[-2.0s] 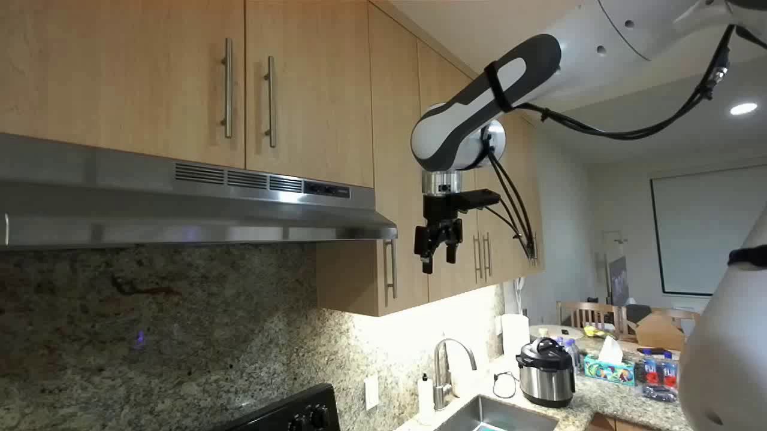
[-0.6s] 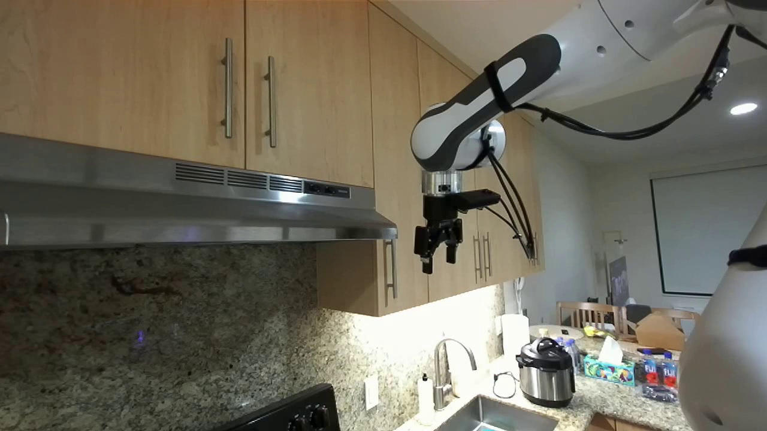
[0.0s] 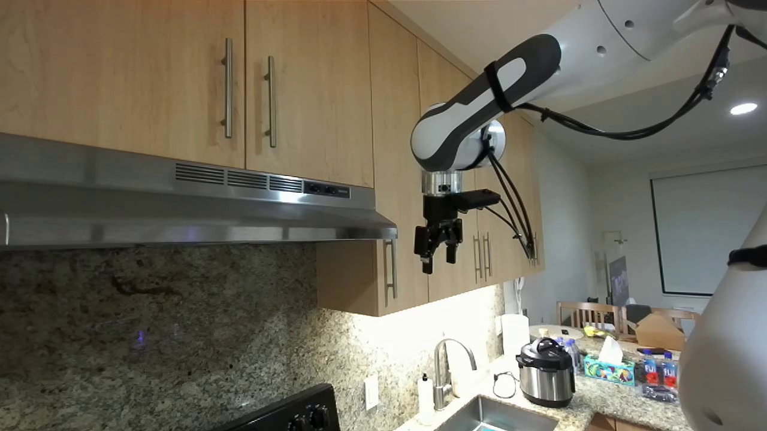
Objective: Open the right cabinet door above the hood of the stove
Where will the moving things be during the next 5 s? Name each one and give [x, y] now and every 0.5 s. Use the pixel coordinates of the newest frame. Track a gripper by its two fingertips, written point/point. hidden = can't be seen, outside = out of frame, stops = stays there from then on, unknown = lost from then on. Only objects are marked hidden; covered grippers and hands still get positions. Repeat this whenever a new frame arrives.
gripper: [450, 263]/[428, 273] [450, 263]/[428, 273] [450, 263]/[428, 273] [439, 210]/[416, 216] [414, 169]/[391, 171] [384, 149]/[360, 150] [366, 122]/[340, 121] [344, 112]/[318, 109] [330, 92]/[301, 91] [332, 83]/[300, 83] [324, 90]/[287, 90]

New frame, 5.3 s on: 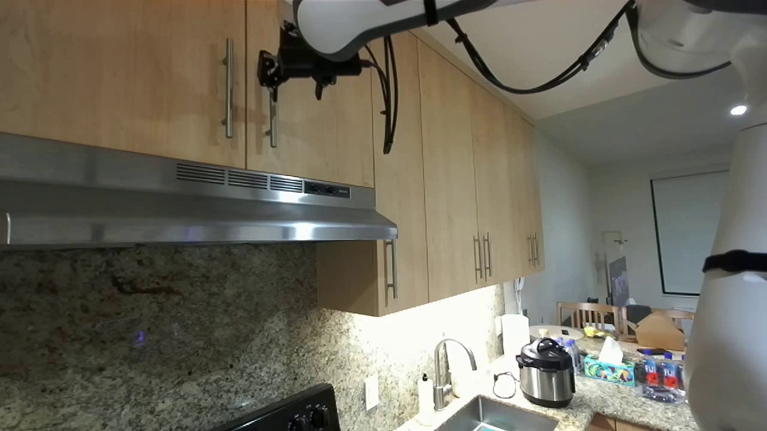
wooden cabinet door with metal handle: [309, 86] [309, 86] [309, 86] [309, 86] [309, 86] [310, 86] [311, 86] [312, 86] [317, 85] [321, 85] [328, 83]
gripper: [316, 96]/[276, 97] [302, 97]/[260, 99] [300, 93]/[259, 95] [301, 98]/[263, 100] [313, 101]/[277, 104] [314, 98]/[278, 103] [316, 97]/[279, 102] [317, 96]/[281, 101] [324, 92]/[287, 97] [339, 86]/[300, 90] [353, 84]/[313, 86]

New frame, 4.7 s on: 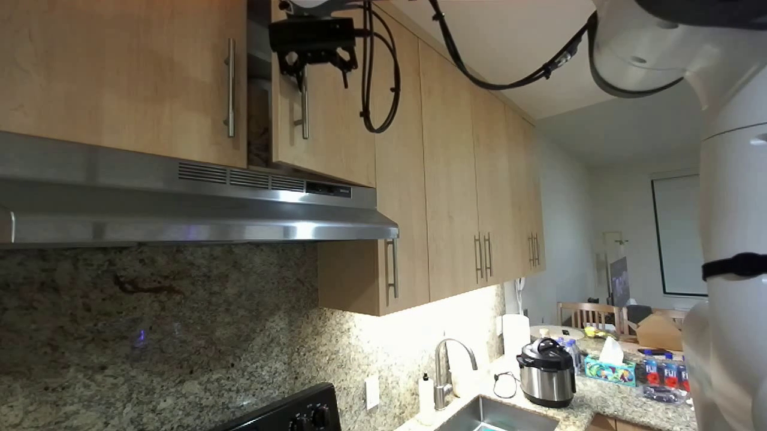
wooden cabinet door with metal handle: [324, 84] [333, 83] [343, 81] [355, 81] [364, 80] [371, 79] [378, 79] [385, 79] [401, 80] [411, 82] [414, 83]
gripper: [345, 85]/[305, 88] [361, 84]/[321, 85] [376, 84]/[338, 83] [392, 84]/[357, 81] [408, 85]/[378, 80] [417, 85]/[387, 80] [419, 85]/[391, 80] [430, 88]/[404, 81] [457, 96]/[435, 85] [467, 102]/[452, 90] [537, 67]/[532, 57]

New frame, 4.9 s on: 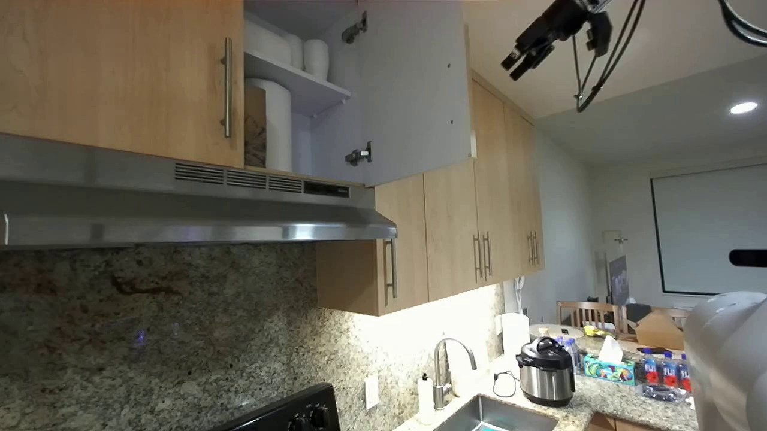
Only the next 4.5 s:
gripper: [511, 80]/[502, 70] [588, 42]/[587, 32] [568, 45]/[571, 40] [549, 51]/[559, 45] [535, 81]/[547, 72] [515, 101]/[519, 90] [496, 103]/[487, 94] [466, 109]/[454, 102] [434, 147]/[419, 145] [421, 176]/[402, 177]

